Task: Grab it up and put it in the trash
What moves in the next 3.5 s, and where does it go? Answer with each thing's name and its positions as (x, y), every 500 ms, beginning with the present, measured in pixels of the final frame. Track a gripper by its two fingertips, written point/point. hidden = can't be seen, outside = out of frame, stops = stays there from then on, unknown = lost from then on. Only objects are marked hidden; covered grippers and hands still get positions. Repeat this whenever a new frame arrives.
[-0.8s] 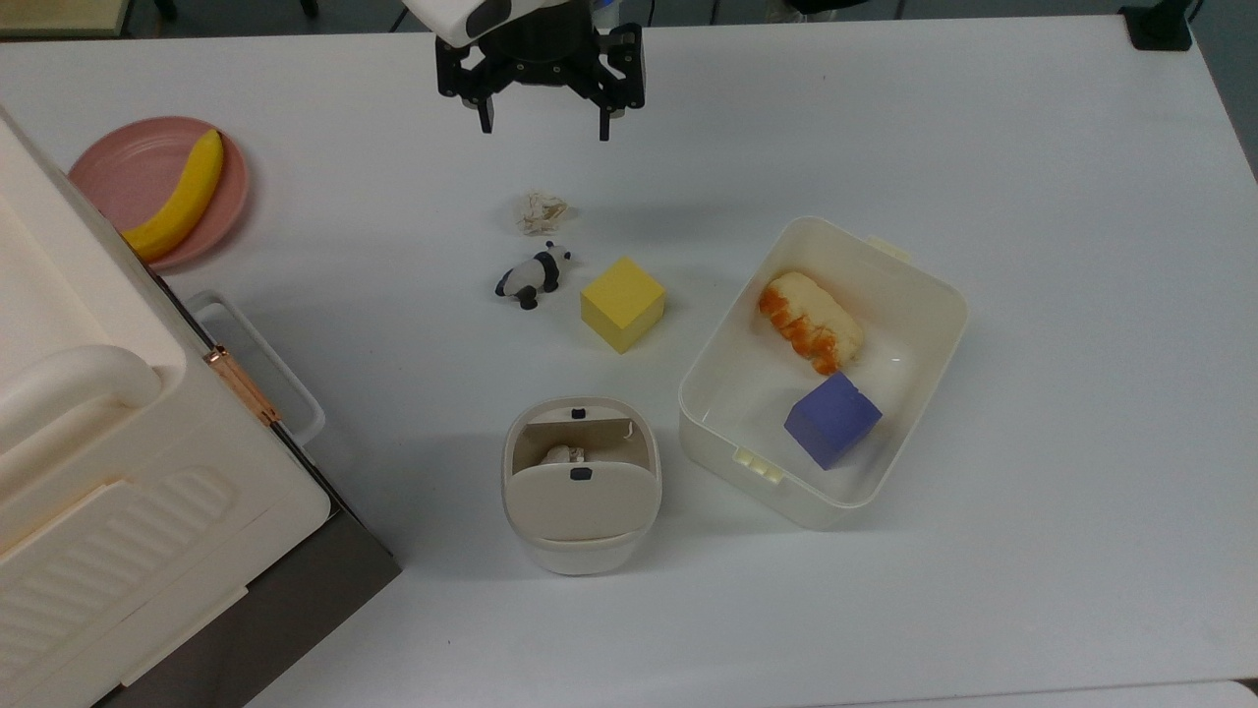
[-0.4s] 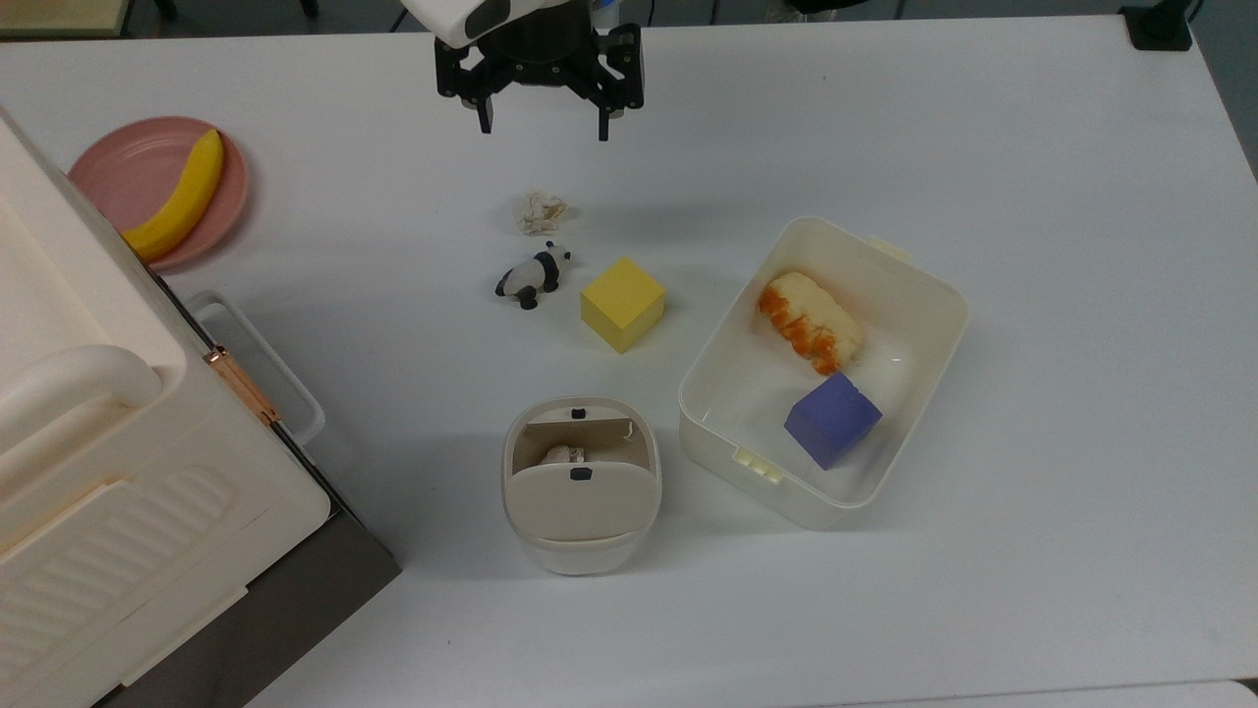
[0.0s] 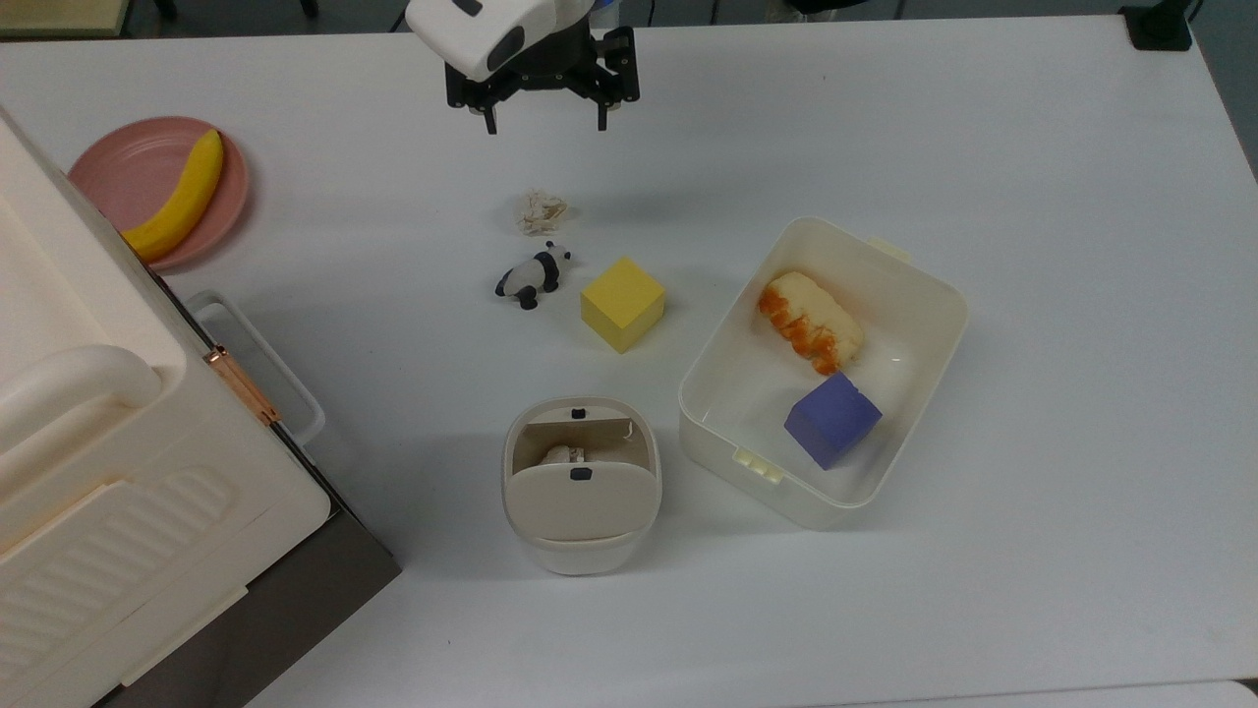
crumpled white paper: (544, 212) (544, 212) (544, 212) (543, 214) (592, 194) (592, 379) hidden hidden
gripper: (497, 127)/(597, 124) (497, 165)/(578, 161) (502, 196)/(559, 191) (527, 213)/(540, 212) (576, 190)/(593, 187) (578, 385)/(593, 385) (536, 427)/(609, 433) (500, 283)/(609, 299)

